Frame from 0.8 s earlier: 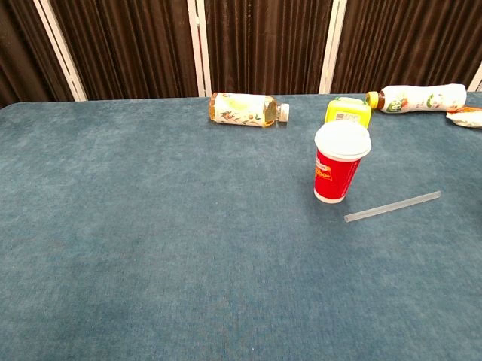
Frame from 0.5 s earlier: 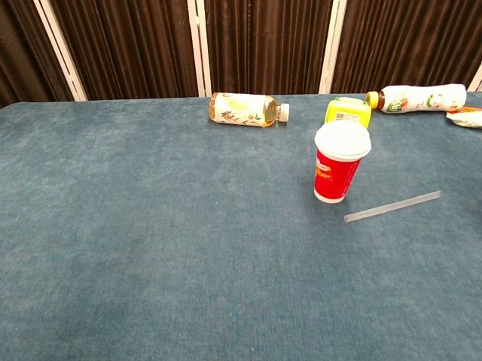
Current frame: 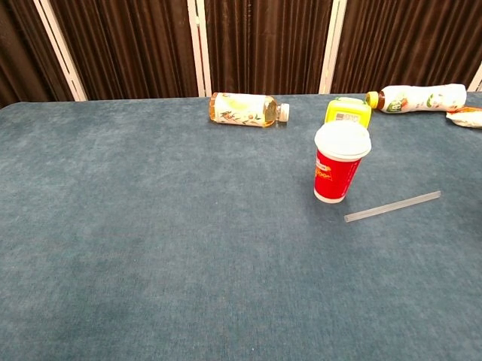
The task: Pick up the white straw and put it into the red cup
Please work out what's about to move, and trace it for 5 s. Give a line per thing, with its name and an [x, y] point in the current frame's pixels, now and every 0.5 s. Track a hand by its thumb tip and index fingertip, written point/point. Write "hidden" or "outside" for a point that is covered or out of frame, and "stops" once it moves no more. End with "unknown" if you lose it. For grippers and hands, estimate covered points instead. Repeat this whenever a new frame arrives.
translucent white straw: [392, 206] [392, 206] [392, 206] [392, 206] [392, 206] [393, 206] [395, 208] [397, 204] [405, 176] [430, 120] [428, 67]
black and silver robot hand: outside [440, 193]/[424, 152] [411, 202]/[401, 168] [387, 208]/[383, 184] [384, 208]/[382, 195] [382, 214]/[380, 202] [383, 216]/[382, 207] [382, 209]/[382, 201] [386, 176]/[387, 168] [412, 113]/[414, 105] [418, 47]/[422, 40]

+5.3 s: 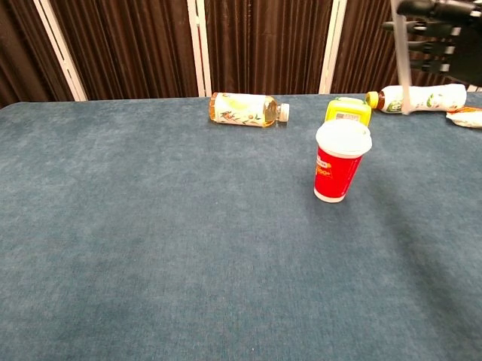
translucent white straw: [401, 42] [371, 35] [374, 53] [378, 62] [377, 69] [375, 76] [372, 82] [368, 86] [356, 141] stops
black and silver robot hand: [398, 8]/[401, 5] [386, 0]/[384, 0] [384, 17]/[387, 16] [385, 32]/[389, 30] [383, 40]/[388, 38] [381, 48]/[385, 45] [378, 54]/[383, 51] [376, 58]/[381, 55] [373, 59]/[371, 56] [420, 20]/[424, 16] outside

